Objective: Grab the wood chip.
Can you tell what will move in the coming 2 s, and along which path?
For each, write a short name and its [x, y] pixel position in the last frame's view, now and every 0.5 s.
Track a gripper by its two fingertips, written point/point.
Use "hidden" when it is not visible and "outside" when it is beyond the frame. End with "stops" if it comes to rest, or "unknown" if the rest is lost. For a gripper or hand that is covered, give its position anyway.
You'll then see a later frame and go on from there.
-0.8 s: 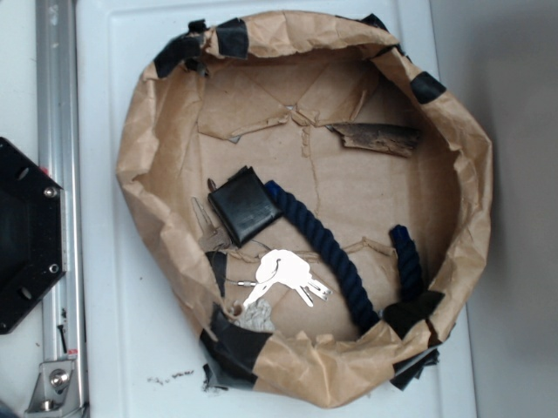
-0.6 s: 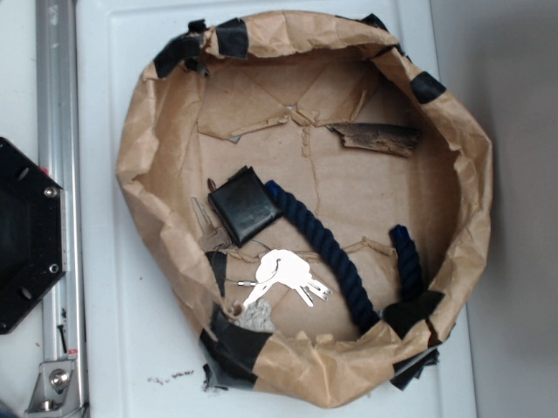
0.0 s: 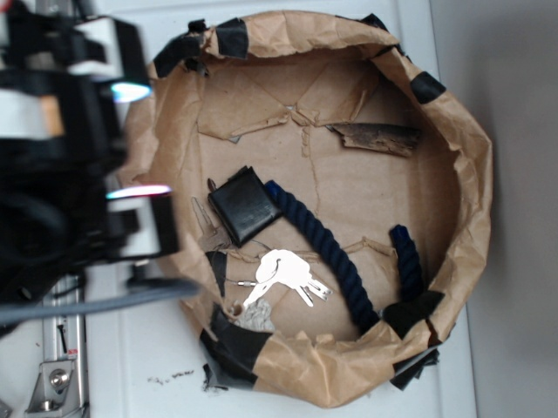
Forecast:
black robot gripper: [133, 91]/[141, 191] [289, 96]/[304, 182] [347, 103]/[353, 196] [352, 81]/[351, 167] [356, 68]/[350, 150]

